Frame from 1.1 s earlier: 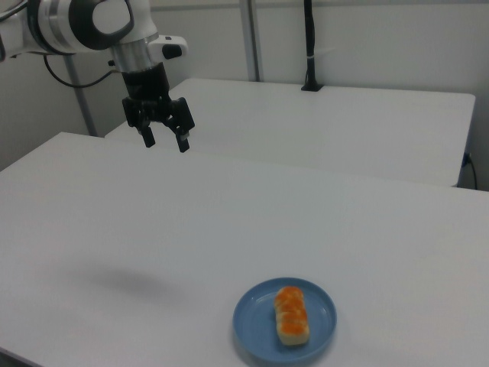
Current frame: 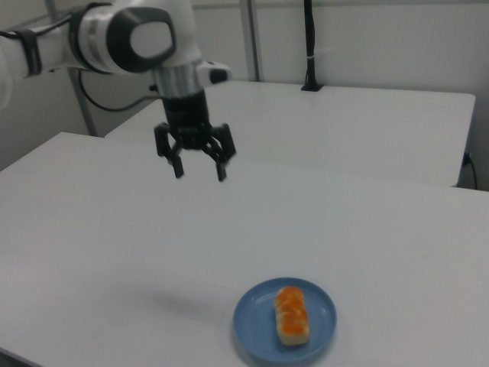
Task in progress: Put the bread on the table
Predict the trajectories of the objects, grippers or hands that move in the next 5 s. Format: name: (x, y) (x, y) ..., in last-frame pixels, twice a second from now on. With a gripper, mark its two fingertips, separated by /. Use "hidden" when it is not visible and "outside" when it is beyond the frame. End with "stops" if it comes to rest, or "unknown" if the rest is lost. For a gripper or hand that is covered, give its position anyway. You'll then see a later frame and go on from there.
orange-topped bread loaf: (291, 316) (291, 316) (291, 316) (292, 316) (293, 316) (293, 316) (292, 298) (291, 281) (299, 269) (309, 257) (319, 246)
gripper: (221, 179)/(181, 177) (298, 255)/(252, 252) (328, 305)/(282, 304) (323, 309)/(278, 308) (315, 305)/(268, 305) (314, 316)/(273, 316) (305, 321)/(285, 321) (299, 295)/(285, 294) (301, 243)/(288, 240) (322, 248)/(309, 244) (336, 240)/(301, 232)

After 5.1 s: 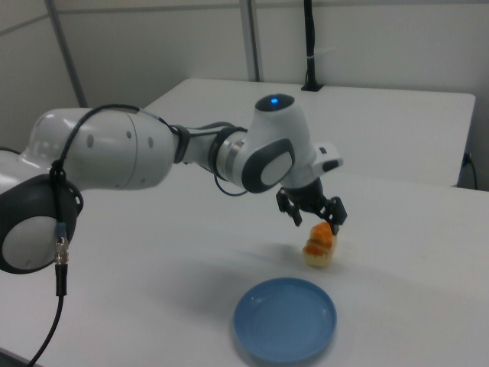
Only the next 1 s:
gripper: (334, 233)/(300, 225) (255, 172)/(224, 166) (188, 148)/(159, 142)

